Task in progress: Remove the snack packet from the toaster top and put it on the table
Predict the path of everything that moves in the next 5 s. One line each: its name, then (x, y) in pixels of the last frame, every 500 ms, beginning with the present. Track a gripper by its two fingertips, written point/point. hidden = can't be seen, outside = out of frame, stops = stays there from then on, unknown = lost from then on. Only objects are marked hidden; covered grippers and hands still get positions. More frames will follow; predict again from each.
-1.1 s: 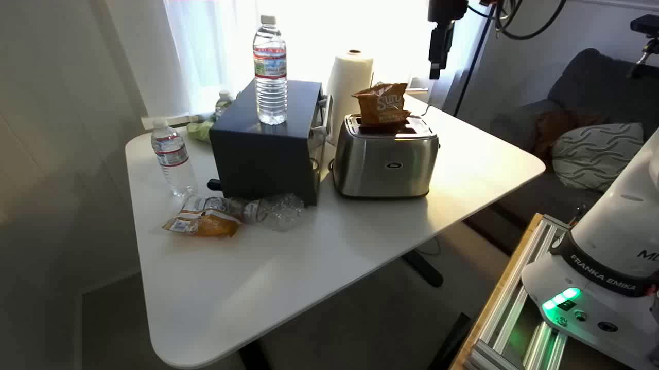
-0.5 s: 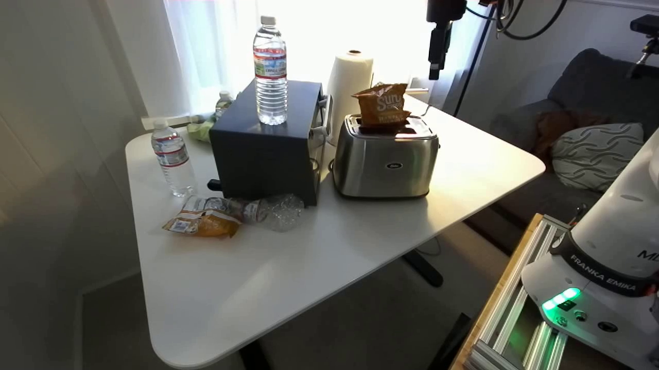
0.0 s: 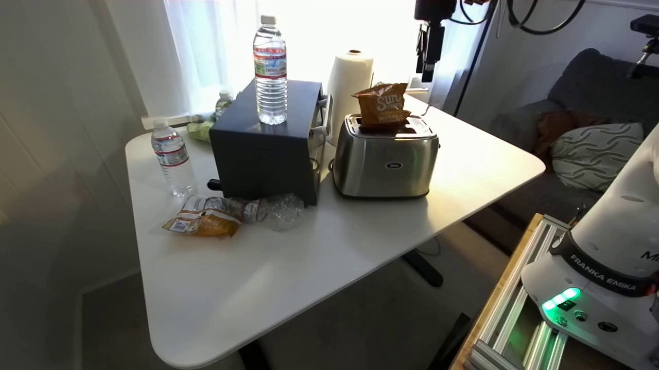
orange SunChips snack packet: (382, 107) (382, 107) (382, 107) (382, 106) (380, 103) (386, 85) (372, 100) (346, 120) (320, 131) (298, 144) (250, 140)
gripper: (421, 73)/(427, 82) (413, 81)/(421, 88) (406, 84)/(411, 89) (404, 87)/(406, 89) (404, 81)/(404, 81) (406, 48)/(407, 49) (395, 57)/(395, 57) (351, 87)/(351, 87) (345, 90)/(345, 90) (320, 103)/(321, 103) (263, 101)/(263, 101)

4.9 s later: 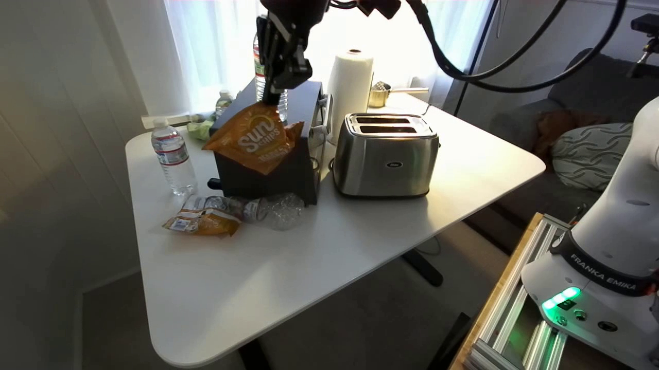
orange SunChips snack packet: (255, 139) (220, 149) (200, 174) (192, 173) (198, 194) (203, 213) stops
gripper: (270, 101)/(270, 101) (229, 119)/(229, 119) (205, 147)/(205, 148) (195, 145)/(195, 145) (200, 164)/(201, 169) (188, 162)/(195, 188) (207, 148)/(213, 184) (257, 127)/(260, 155) (389, 75)/(401, 95) (511, 9)/(516, 21) outside

